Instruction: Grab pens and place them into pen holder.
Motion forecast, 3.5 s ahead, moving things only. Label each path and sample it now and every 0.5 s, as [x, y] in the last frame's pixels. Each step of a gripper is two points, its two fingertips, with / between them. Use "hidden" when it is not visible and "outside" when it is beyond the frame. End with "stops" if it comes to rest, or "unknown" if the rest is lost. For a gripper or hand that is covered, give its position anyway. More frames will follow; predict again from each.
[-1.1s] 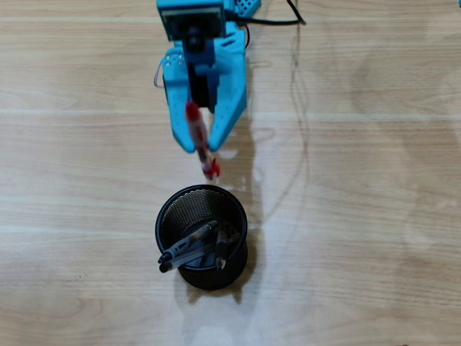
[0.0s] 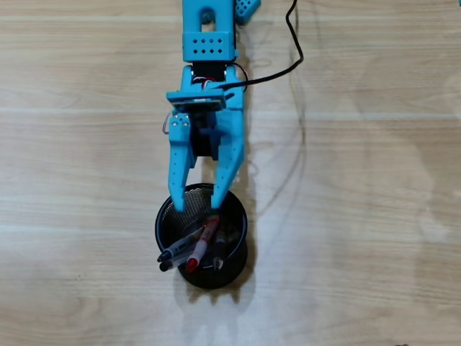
gripper: [210, 218]/[191, 216] [209, 107]/[209, 107] [250, 77]/[250, 77] [248, 76]/[248, 75] [239, 61]/[239, 61] [238, 70]/[238, 70] [239, 78]/[239, 78] [239, 78]/[239, 78]

